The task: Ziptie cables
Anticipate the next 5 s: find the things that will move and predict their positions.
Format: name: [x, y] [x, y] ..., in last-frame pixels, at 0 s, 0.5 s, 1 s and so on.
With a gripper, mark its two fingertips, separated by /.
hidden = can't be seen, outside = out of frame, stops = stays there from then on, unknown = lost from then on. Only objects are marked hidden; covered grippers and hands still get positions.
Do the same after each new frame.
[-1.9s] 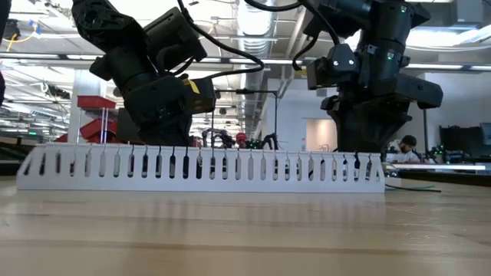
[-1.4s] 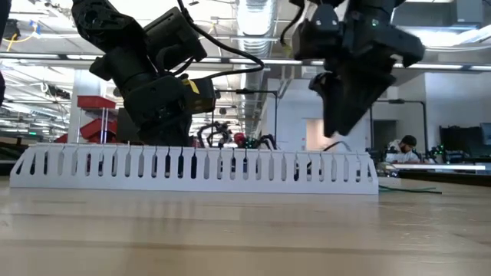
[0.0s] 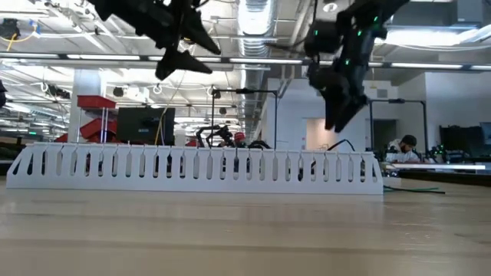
long white duct cover: [295, 181] [295, 181] [295, 181] [295, 181] [304, 181] [305, 181] [305, 181] [317, 181] [332, 182] [338, 182] [341, 182]
left gripper: [220, 54]/[212, 73] [210, 72]/[201, 87] [210, 76]/[201, 89] [220, 93]/[211, 106] [228, 99]/[220, 113] [229, 99]/[222, 112] [228, 101]/[220, 113] [234, 103]/[227, 117] [242, 106]/[237, 120] [247, 107]/[243, 121] [250, 104]/[245, 119]
right gripper: [328, 130]/[337, 133] [248, 97]/[255, 108] [259, 130]/[264, 139] [272, 156]/[282, 164] [292, 173]/[302, 177] [295, 176]/[304, 179] [295, 176]/[304, 179] [303, 176]/[311, 180] [313, 176]/[320, 180] stops

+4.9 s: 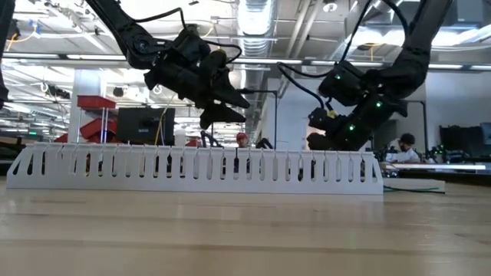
white slotted cable duct: [196, 169] [196, 169] [196, 169] [196, 169] [196, 169] [196, 169] [195, 169] [167, 168] [135, 166] [130, 166] [130, 166]
long white duct cover: [338, 182] [356, 181] [374, 180] [374, 140] [368, 117] [361, 83] [361, 70] [376, 66] [388, 62] [388, 64] [389, 66]
bundle of coloured cables: [247, 175] [247, 175] [247, 175] [247, 175] [247, 175] [247, 175] [244, 175] [213, 174] [180, 172] [176, 172] [176, 172]
left gripper: [250, 106]/[245, 120] [250, 99]/[245, 114] [250, 92]/[245, 108] [216, 63]/[219, 87] [206, 58]/[203, 87] [172, 122]/[178, 129] [129, 169]/[143, 163] [97, 169]/[112, 162] [121, 95]/[122, 103] [207, 65]/[196, 84] [246, 95]/[238, 111]
right gripper: [314, 175]/[321, 179] [326, 175]/[332, 179] [338, 175]/[343, 179] [325, 136]/[331, 140] [330, 111]/[335, 115] [330, 77]/[335, 81] [332, 63]/[336, 67] [344, 58]/[349, 62] [355, 53]/[361, 58] [354, 56]/[360, 60] [354, 59]/[360, 63]

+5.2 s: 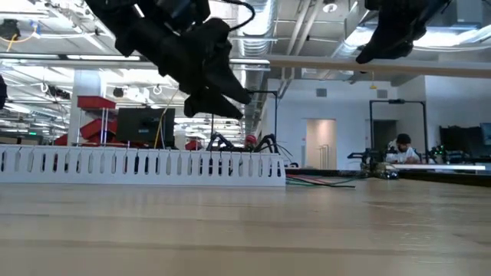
white slotted cable duct: [130, 166] [130, 166] [130, 166] [130, 166] [132, 166] [137, 167] [139, 167] [141, 168] [142, 168] [136, 169] [124, 168]
long white duct cover: [390, 67] [389, 66] [387, 64] [386, 63] [386, 63] [387, 63] [388, 62] [389, 62] [389, 70] [380, 115] [352, 162]
bundle of coloured cables: [176, 172] [176, 172] [176, 172] [176, 172] [177, 172] [182, 173] [185, 173] [189, 174] [192, 175] [186, 176] [177, 176]
left gripper: [249, 102]/[242, 117] [252, 141]/[244, 148] [250, 140]/[244, 144] [252, 134]/[247, 139] [254, 146]/[246, 153] [262, 155]/[248, 162] [265, 151]/[250, 160] [269, 147]/[253, 157] [274, 158]/[251, 161] [269, 179]/[240, 167] [256, 185]/[228, 173]
right gripper: [355, 60]/[361, 64] [355, 58]/[360, 62] [353, 56]/[359, 60] [352, 54]/[358, 58] [353, 54]/[358, 58] [354, 54]/[359, 59] [355, 54]/[360, 58] [356, 53]/[361, 57] [357, 55]/[363, 61] [357, 70]/[361, 80] [366, 100]/[372, 105]

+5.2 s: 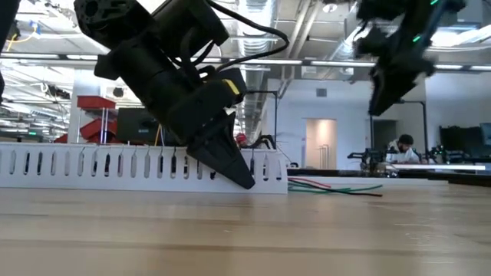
white slotted cable duct: [119, 168] [109, 167] [104, 167] [110, 167] [109, 167] [104, 167] [98, 166] stops
long white duct cover: [341, 181] [341, 181] [330, 181] [334, 160] [331, 158] [324, 169] [316, 180] [316, 180] [311, 179] [289, 130] [285, 134]
bundle of coloured cables: [173, 176] [160, 175] [153, 174] [158, 174] [155, 174] [148, 174] [140, 173] stops
left gripper: [251, 187]/[223, 175] [238, 189]/[214, 176] [232, 189]/[210, 176] [238, 177]/[215, 170] [238, 149]/[217, 147] [233, 109]/[217, 113] [228, 69]/[216, 79] [222, 77]/[210, 84] [213, 87]/[203, 91] [211, 88]/[203, 91] [207, 95]/[200, 98]
right gripper: [369, 113]/[377, 116] [352, 156]/[364, 159] [365, 176]/[374, 178] [351, 152]/[359, 155] [346, 137]/[354, 142] [348, 128]/[356, 135] [349, 119]/[358, 128] [337, 170]/[350, 173] [332, 182]/[338, 186] [304, 107]/[309, 109] [292, 70]/[296, 75]

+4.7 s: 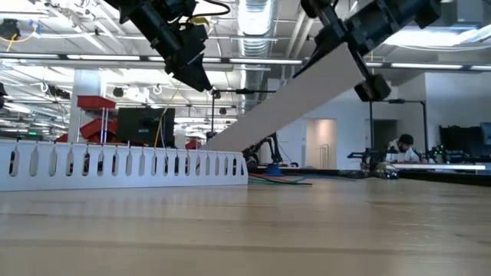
white slotted cable duct: [98, 166] [98, 166] [98, 166] [98, 166] [98, 166] [94, 166] [86, 166] [77, 166] [71, 166] stops
long white duct cover: [280, 110] [289, 151] [295, 183] [295, 183] [298, 184] [302, 189] [280, 187] [257, 184] [239, 182] [236, 182] [221, 182]
bundle of coloured cables: [140, 173] [140, 173] [140, 173] [140, 173] [140, 173] [136, 173] [127, 173] [117, 173] [110, 173] stops
left gripper: [210, 89]/[203, 91] [205, 100]/[198, 102] [199, 110]/[194, 112] [193, 118]/[188, 121] [190, 119]/[185, 124] [193, 115]/[187, 122] [203, 98]/[200, 110] [213, 81]/[212, 98] [219, 84]/[215, 102] [212, 154]/[187, 160] [216, 174]/[204, 173]
right gripper: [292, 77]/[297, 78] [292, 66]/[295, 73] [288, 56]/[292, 69] [277, 71]/[292, 86] [300, 160]/[323, 168] [328, 207]/[344, 201] outside outside outside [294, 3]/[301, 15] [305, 0]/[310, 3]

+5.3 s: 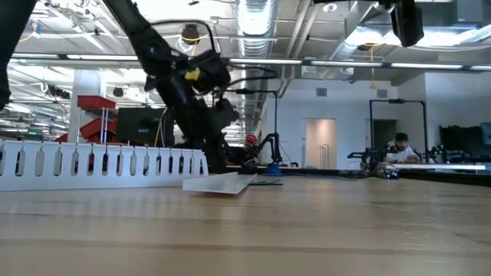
long white duct cover: [221, 182] [221, 182] [221, 182] [221, 182] [215, 180] [213, 180] stops
left gripper: [221, 173]/[213, 172] [209, 98]/[204, 100] [176, 54]/[151, 66] [169, 68]/[144, 72] [157, 90]/[137, 88] [181, 79]/[166, 85] [204, 68]/[196, 82] [227, 69]/[223, 88] [238, 109]/[232, 126] [243, 127]/[237, 138] [249, 128]/[241, 131]
right gripper: [309, 0]/[314, 2] [296, 67]/[303, 89] [229, 163]/[252, 187] [222, 167]/[249, 191] [226, 183]/[232, 190] [242, 149]/[250, 157] [258, 115]/[267, 123] [273, 94]/[285, 104] [278, 117]/[295, 128] [292, 98]/[311, 112] [313, 64]/[333, 84]

